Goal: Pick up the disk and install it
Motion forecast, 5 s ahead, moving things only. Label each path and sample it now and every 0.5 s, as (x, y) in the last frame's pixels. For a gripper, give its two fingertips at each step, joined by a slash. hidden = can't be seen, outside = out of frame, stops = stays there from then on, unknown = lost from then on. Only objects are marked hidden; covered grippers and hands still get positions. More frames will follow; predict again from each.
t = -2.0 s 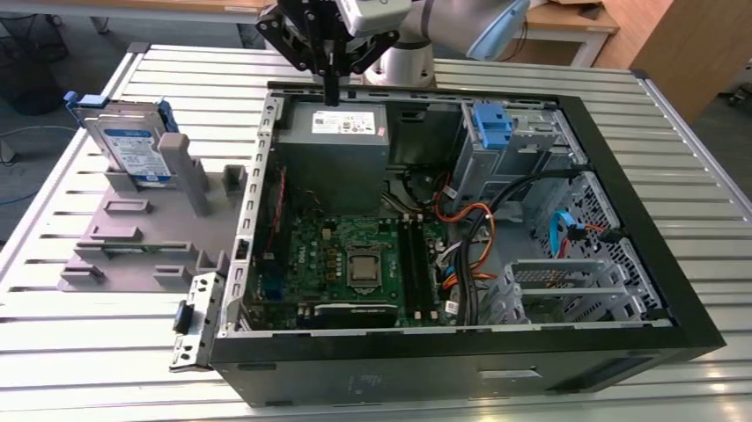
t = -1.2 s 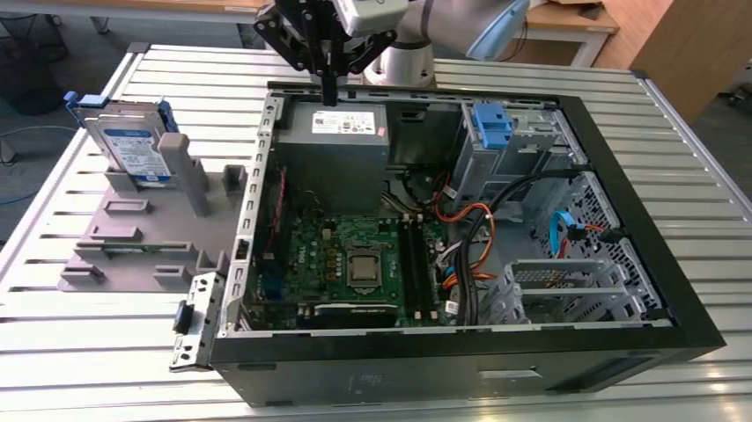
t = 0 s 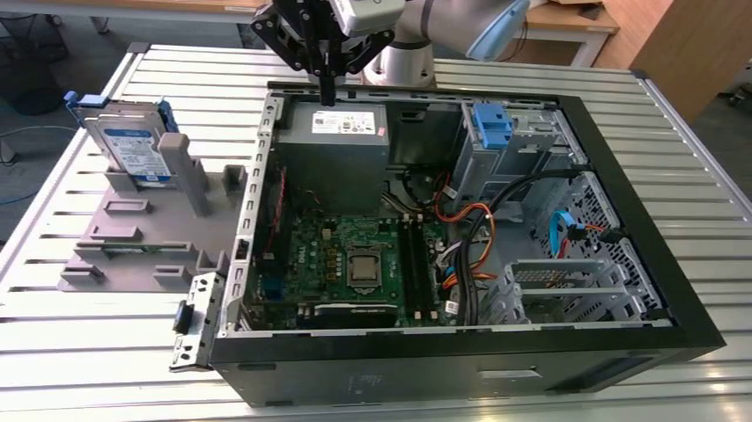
black robot gripper: (324, 104)/(331, 104) (324, 104)/(331, 104) (322, 104)/(329, 104) (320, 104)/(327, 104) (318, 104)/(325, 104) (316, 104)/(323, 104) (314, 104)/(321, 104) (310, 104)/(317, 104) stops

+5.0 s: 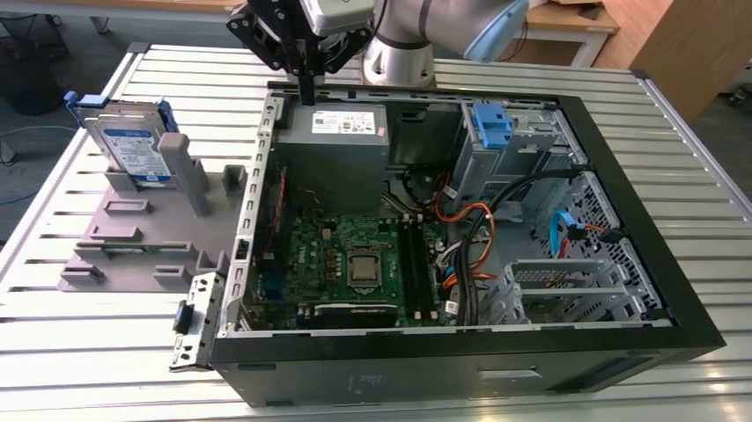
black robot gripper: (304, 104)/(311, 104) (301, 104)/(308, 104) (298, 104)/(306, 104) (296, 104)/(303, 104) (293, 104)/(300, 104) (290, 104)/(297, 104) (289, 104)/(296, 104) stops

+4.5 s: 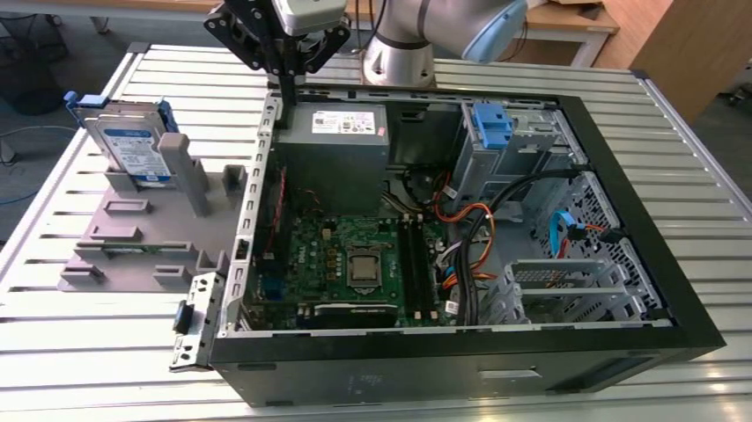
black robot gripper: (287, 104)/(294, 104) (284, 104)/(291, 104) (281, 104)/(288, 104) (271, 104)/(278, 104) (259, 104)/(266, 104) (245, 104)/(252, 104) (232, 104)/(238, 104) (219, 104)/(226, 104) (209, 104)/(216, 104) (200, 104)/(207, 104) (190, 104)/(197, 104)

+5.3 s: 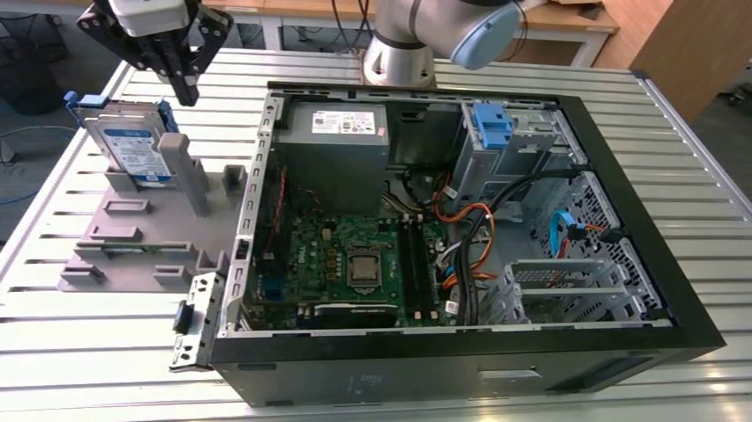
black robot gripper: (184, 104)/(192, 104) (177, 104)/(184, 104) (170, 104)/(177, 104) (163, 104)/(170, 104) (158, 104)/(165, 104) (156, 104)/(163, 104) (153, 104)/(160, 104) (150, 104)/(157, 104) (145, 104)/(152, 104) stops

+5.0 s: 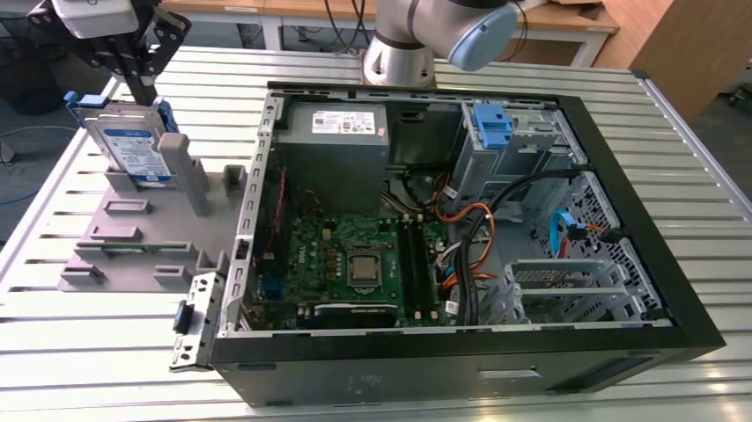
black robot gripper: (142, 104)/(149, 104) (138, 104)/(146, 104) (133, 104)/(140, 104) (124, 104)/(131, 104) (116, 104)/(123, 104) (110, 104)/(117, 104) (106, 104)/(113, 104) (103, 104)/(110, 104) (101, 104)/(108, 104) stops

